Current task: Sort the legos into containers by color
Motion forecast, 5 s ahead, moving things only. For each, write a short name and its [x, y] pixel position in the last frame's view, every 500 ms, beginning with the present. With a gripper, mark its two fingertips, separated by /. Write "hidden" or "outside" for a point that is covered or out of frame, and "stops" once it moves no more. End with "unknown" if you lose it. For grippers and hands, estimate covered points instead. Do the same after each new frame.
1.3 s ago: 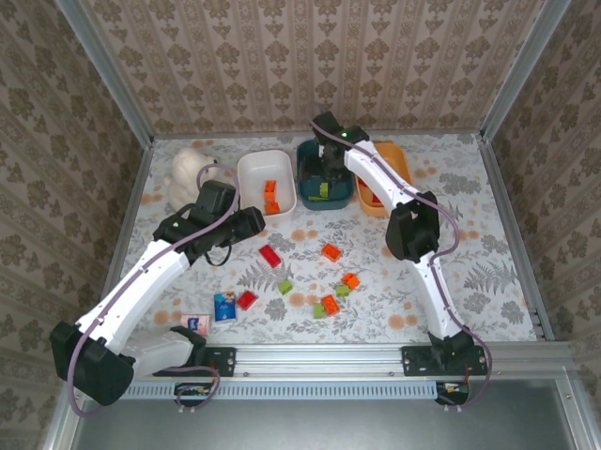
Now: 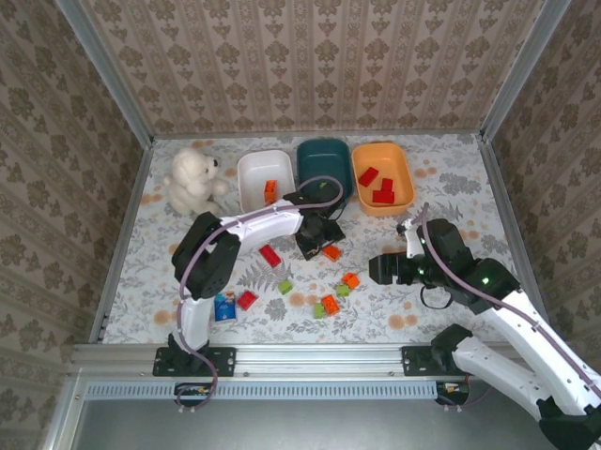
orange lego brick: [331, 251] [315, 230] [299, 209] [283, 188] [285, 195] [284, 200] stops
long red lego brick: [269, 255] [269, 255] [269, 255] [269, 255] [269, 255] [269, 255] [269, 255] [269, 255] hidden [380, 163] [381, 166]
robot's left gripper: [315, 253]/[335, 242] [326, 253]/[332, 249] [299, 212]/[304, 210] [278, 184]/[283, 183] [278, 194]/[290, 191] [261, 188]/[279, 182] [202, 240]/[221, 227] [194, 261]/[209, 247] [228, 254]/[243, 242] [263, 231]/[280, 222] [265, 230]/[282, 221]
robot's right gripper: [370, 266]/[395, 262] [372, 269]/[398, 266] [369, 267]/[395, 263] [357, 254]/[382, 252] [350, 253]/[375, 249] [302, 270]/[325, 255] [265, 269]/[287, 255] [268, 262]/[281, 254] [308, 203]/[318, 201] [370, 162]/[379, 163] [379, 169]/[389, 171]

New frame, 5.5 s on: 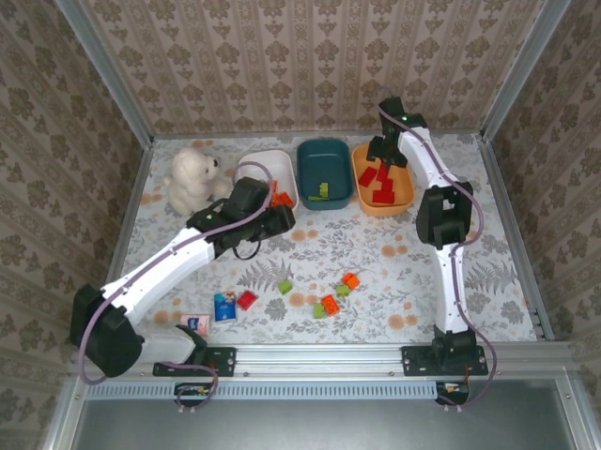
orange lego brick: [350, 280] hidden hidden hidden hidden hidden hidden [263, 205] [256, 206] [254, 211] [254, 211]
robot's left gripper: [271, 225]/[289, 219] [327, 249]/[346, 259] [348, 267]/[364, 283] [343, 273]/[357, 287] [344, 275]/[353, 282] [315, 227]/[326, 232] [264, 194]/[275, 195] [258, 201]/[268, 202] [250, 200]/[267, 200] [244, 183]/[263, 182] [203, 238]/[222, 228]
robot's right gripper: [374, 159]/[394, 163] [376, 183]/[401, 191] [396, 231]/[420, 241] [393, 232]/[419, 243] [393, 231]/[418, 243] [392, 223]/[416, 233] [365, 215]/[388, 227] [346, 215]/[369, 226] [330, 230]/[354, 237] [315, 251]/[340, 248] [279, 295]/[302, 279]

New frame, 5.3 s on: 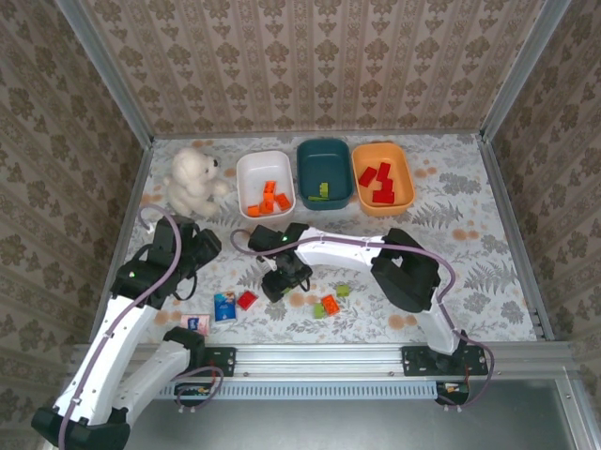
green lego brick: [285, 286] hidden hidden hidden [310, 187] stops
robot's left gripper: [194, 253]/[211, 240] [198, 255]/[215, 243] [240, 251]/[258, 244] [254, 239]/[272, 232] [252, 243]/[270, 236] [237, 263]/[254, 251] [245, 275]/[261, 265] [276, 278]/[293, 277] [318, 281]/[336, 287] [325, 290]/[342, 299] [321, 291]/[342, 314]
robot's right gripper: [277, 295]/[296, 280] [282, 288]/[291, 282] [309, 191]/[318, 190] [312, 182]/[321, 183] [306, 185]/[320, 187] [304, 173]/[321, 175] [320, 233]/[337, 229] [351, 261]/[370, 258] [372, 266]/[391, 265] [386, 268]/[406, 267] [399, 260]/[421, 262]

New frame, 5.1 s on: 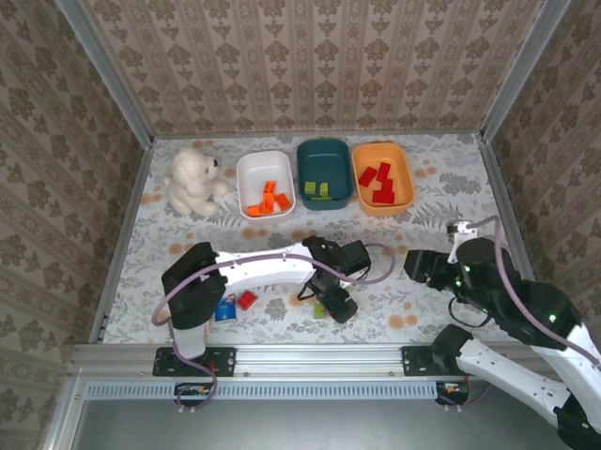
robot's left gripper: [322, 291]/[342, 314] [322, 295]/[336, 315] [322, 293]/[331, 306] [277, 218]/[292, 222] [252, 173]/[266, 170] [254, 178]/[265, 171] [254, 183]/[270, 172] [225, 168]/[243, 152] [180, 241]/[198, 222] [173, 254]/[191, 234] [172, 255]/[190, 236]
robot's right gripper: [407, 254]/[429, 257] [411, 245]/[433, 250] [406, 245]/[428, 249] [366, 222]/[387, 227] [321, 197]/[339, 204] [313, 194]/[331, 201] [310, 193]/[328, 200] [268, 254]/[287, 244] [254, 322]/[272, 299] [243, 316]/[262, 292] [251, 298]/[272, 279]

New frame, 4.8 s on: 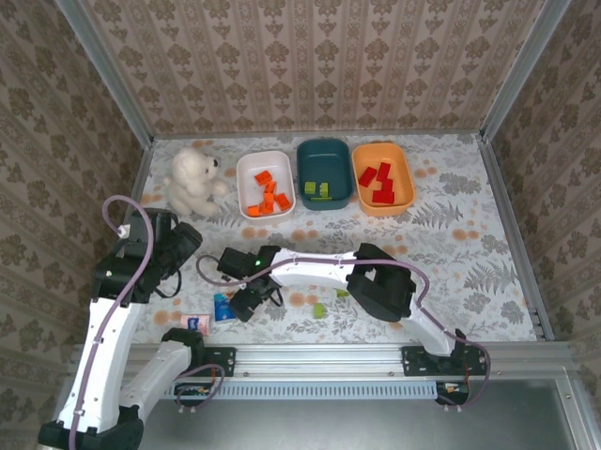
short red lego brick: hidden hidden [261, 267] [261, 266] [278, 252] [319, 219] [360, 186] [374, 176] [370, 182] [366, 188] [364, 189]
robot's left gripper: [172, 255]/[190, 236] [173, 255]/[191, 236] [174, 264]/[193, 247] [179, 268]/[197, 252] [184, 266]/[202, 250] [233, 235]/[252, 223] [282, 206]/[302, 198] [284, 205]/[305, 197] stops
robot's right gripper: [244, 310]/[263, 288] [265, 275]/[287, 260] [242, 265]/[269, 258] [251, 268]/[268, 264] [266, 263]/[273, 261] [356, 171]/[364, 173] [377, 173]/[384, 175] [370, 178]/[376, 180] [368, 185]/[374, 188] [360, 183]/[374, 188] [371, 173]/[376, 175]

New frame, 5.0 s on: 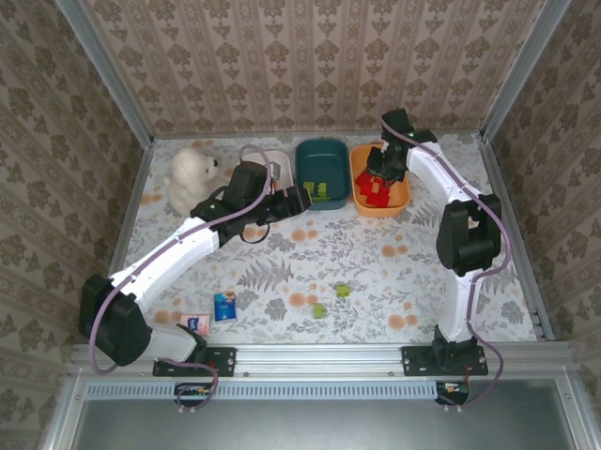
green lego brick: [343, 291] [343, 291] [343, 291] [343, 291] [343, 291] [343, 291] [344, 290] hidden hidden hidden [332, 178]
robot's left gripper: [287, 208]/[307, 200] [286, 207]/[306, 200] [284, 208]/[304, 201] [282, 210]/[303, 203] [253, 245]/[276, 241] [250, 254]/[273, 250] [249, 256]/[271, 252] [248, 248]/[270, 240] [250, 224]/[270, 214] [251, 224]/[271, 213] [253, 220]/[273, 210]
robot's right gripper: [371, 173]/[376, 175] [374, 188]/[377, 189] [369, 182]/[371, 183] [368, 189]/[373, 190] [335, 277]/[363, 271] [335, 297]/[356, 292] [336, 292]/[347, 289] [323, 218]/[333, 217] [321, 175]/[330, 176] [326, 178]/[335, 180] [320, 167]/[337, 171]

